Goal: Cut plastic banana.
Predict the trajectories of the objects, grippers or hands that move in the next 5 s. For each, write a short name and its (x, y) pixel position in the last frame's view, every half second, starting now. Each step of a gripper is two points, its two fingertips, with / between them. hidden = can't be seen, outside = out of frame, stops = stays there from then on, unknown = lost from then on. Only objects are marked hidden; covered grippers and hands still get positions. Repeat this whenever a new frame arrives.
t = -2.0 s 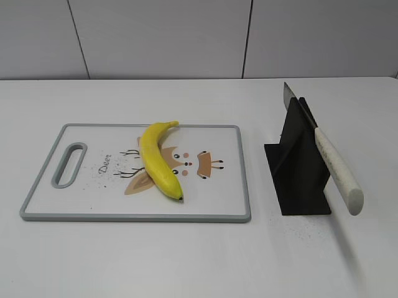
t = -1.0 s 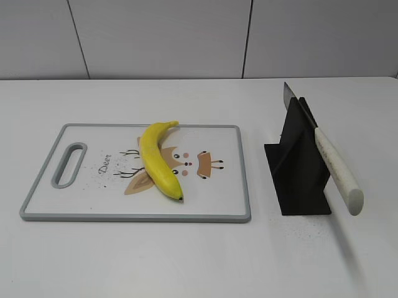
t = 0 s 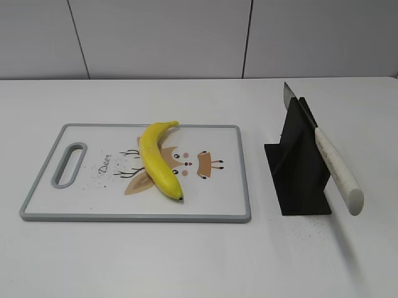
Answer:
knife with white handle: (322, 145) (322, 145) (322, 145) (322, 145) (322, 145) (322, 146) (324, 145) (332, 138) (337, 126) (303, 83) (231, 63)
right gripper: outside outside outside outside (341, 178)/(381, 172) (325, 189)/(361, 181) (328, 194)/(358, 186) (335, 185)/(365, 177) (350, 156)/(372, 152) (335, 110)/(355, 103) (290, 85)/(307, 77)

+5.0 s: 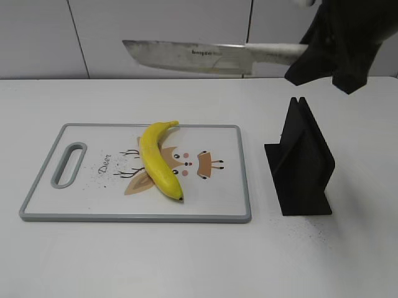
knife with white handle: (234, 58) (205, 89) (180, 96) (166, 102) (167, 106) (168, 111) (171, 123) (174, 134) (175, 140) (175, 140) (175, 132)
left gripper: outside outside outside (83, 101)/(90, 95) (90, 110)/(96, 104) (98, 118)/(102, 112) (106, 131)/(110, 125) (112, 142)/(115, 136) (115, 148)/(118, 142) (116, 150)/(119, 144) (114, 144)/(117, 138)
right gripper: (292, 81)/(310, 74) (265, 99)/(278, 92) (238, 101)/(249, 92) (224, 105)/(232, 96) (224, 114)/(232, 105) (225, 122)/(232, 113) (226, 135)/(232, 126) (227, 147)/(233, 137) (227, 153)/(233, 144) (227, 153)/(233, 144) (226, 145)/(233, 135)

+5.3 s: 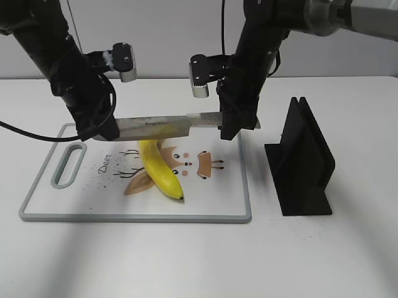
knife with white handle: (175, 126) (183, 119) (182, 95) (187, 55) (220, 12) (261, 15) (303, 60) (336, 101) (343, 111) (342, 130) (336, 143)
left gripper: (113, 139)/(116, 133) (111, 129)/(116, 123) (89, 54)/(94, 48) outside outside outside outside outside outside outside outside
right gripper: (226, 138)/(232, 129) (234, 128)/(239, 118) (235, 104)/(242, 94) (236, 73)/(246, 64) (240, 40)/(256, 33) (270, 47)/(290, 43) (309, 91)/(330, 87) (339, 132)/(360, 129) (343, 140)/(364, 138) (340, 159)/(362, 156) (333, 169)/(357, 165)

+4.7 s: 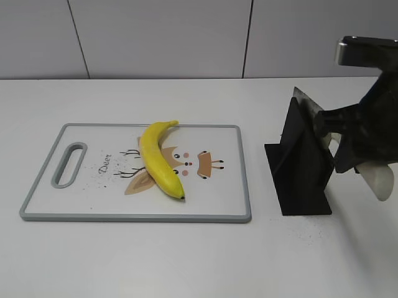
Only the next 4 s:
knife with white handle: (341, 142) (333, 143) (326, 150) (326, 155) stops
right gripper: (339, 171)/(361, 168) (330, 169)/(355, 164) (322, 164)/(354, 163) (326, 159)/(367, 159) (374, 143)/(397, 144) outside outside outside outside

